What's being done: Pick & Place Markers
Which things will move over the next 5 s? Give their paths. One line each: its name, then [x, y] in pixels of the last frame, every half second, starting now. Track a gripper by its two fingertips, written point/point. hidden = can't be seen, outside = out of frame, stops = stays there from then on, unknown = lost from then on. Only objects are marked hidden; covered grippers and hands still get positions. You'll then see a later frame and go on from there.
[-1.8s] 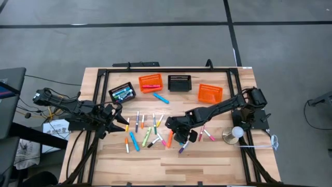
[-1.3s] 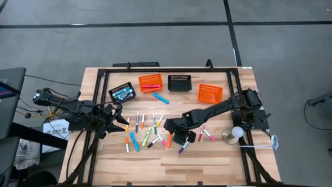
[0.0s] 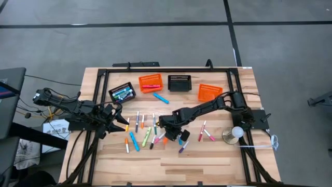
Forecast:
orange highlighter: [169, 136] [170, 130] [163, 120] [164, 120] [167, 120] [159, 106] [155, 87] [154, 84] [153, 85] stops
robot's right gripper: [170, 134]/[170, 133] [171, 128]/[170, 128] [165, 120]/[164, 119] [166, 122]/[166, 121] [171, 123]/[170, 122] [156, 106]/[155, 105] [151, 85]/[151, 84] [151, 84]/[151, 83] [149, 85]/[150, 84] stops

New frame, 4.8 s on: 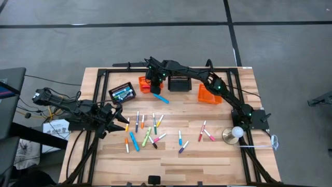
robot's left gripper: [129, 124]/[125, 130] [129, 124]/[125, 130] [129, 123]/[125, 129] [131, 118]/[128, 124] [135, 119]/[132, 126] [135, 120]/[133, 126] [135, 119]/[134, 125] [136, 116]/[135, 122] stops
robot's right gripper: [151, 87]/[151, 85] [151, 88]/[151, 84] [153, 87]/[153, 83] [170, 105]/[169, 101] [174, 104]/[174, 101] [171, 100]/[171, 98] [163, 104]/[163, 101] [162, 99]/[162, 97] [159, 99]/[160, 97] [161, 99]/[163, 97] [162, 103]/[163, 101]

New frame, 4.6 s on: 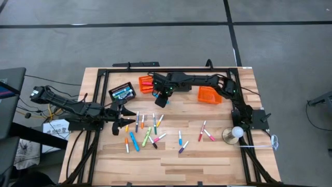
blue highlighter: [161, 98] [163, 98] [168, 98] [168, 98] [168, 100] [168, 99] [168, 98] [169, 97] [169, 98] [170, 99] [170, 100]
robot's right gripper: [161, 100]/[162, 98] [163, 104]/[164, 101] [163, 103]/[164, 101] [165, 104]/[166, 101] [165, 100]/[166, 98] [168, 103]/[168, 101] [168, 103]/[168, 100] [167, 97]/[167, 94] [167, 98]/[166, 96] [170, 100]/[169, 97] [169, 102]/[169, 101]

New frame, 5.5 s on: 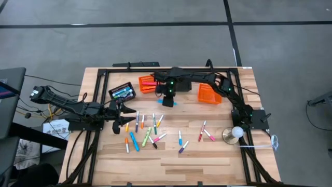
blue highlighter: [167, 102] [159, 101] [157, 98] [151, 84] [154, 77] [152, 78] [149, 78] [144, 76] [142, 79] stops
robot's left gripper: [137, 112]/[136, 118] [137, 111]/[136, 118] [137, 111]/[136, 118] [137, 111]/[136, 118] [136, 109]/[136, 115] [136, 109]/[136, 115] [137, 95]/[139, 100] [133, 77]/[135, 82] [137, 75]/[140, 80] [140, 74]/[143, 79] [142, 77]/[142, 79]
robot's right gripper: [166, 104]/[166, 103] [159, 103]/[159, 102] [156, 102]/[156, 102] [150, 85]/[150, 84] [154, 78]/[154, 77] [151, 79]/[151, 78] [149, 81]/[149, 80] [143, 76]/[143, 75] [141, 81]/[141, 81] [141, 85]/[141, 84] [141, 85]/[141, 83]

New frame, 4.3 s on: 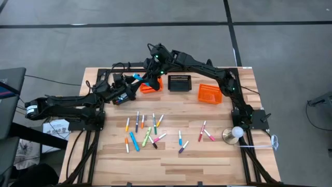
blue highlighter: [142, 80] [141, 80] [141, 80] hidden hidden hidden hidden hidden hidden hidden [151, 84]
robot's left gripper: [140, 75]/[143, 80] [141, 76]/[142, 79] [141, 76]/[142, 77] [145, 74]/[146, 75] [151, 75]/[152, 76] [151, 77]/[152, 78] [152, 76]/[153, 78] [151, 77]/[152, 79] [151, 78]/[152, 80] [154, 83]/[155, 85] [154, 83]/[154, 86]
robot's right gripper: [142, 83]/[142, 82] [141, 85]/[141, 84] [146, 85]/[146, 82] [162, 80]/[162, 78] [167, 58]/[167, 56] [168, 48]/[169, 45] [170, 41]/[171, 38] [168, 52]/[170, 50] [180, 54]/[182, 51] [184, 61]/[186, 58] [184, 61]/[186, 58]

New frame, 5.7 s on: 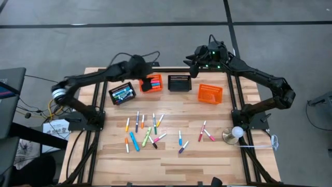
robot's left gripper: [152, 72]/[154, 78] [156, 83]/[158, 89] [159, 101]/[161, 106] [159, 118]/[162, 122] [149, 131]/[153, 134] [145, 136]/[150, 138] [145, 137]/[150, 139] [141, 138]/[146, 141] [144, 138]/[148, 141] [142, 139]/[145, 141] [142, 139]/[144, 140]

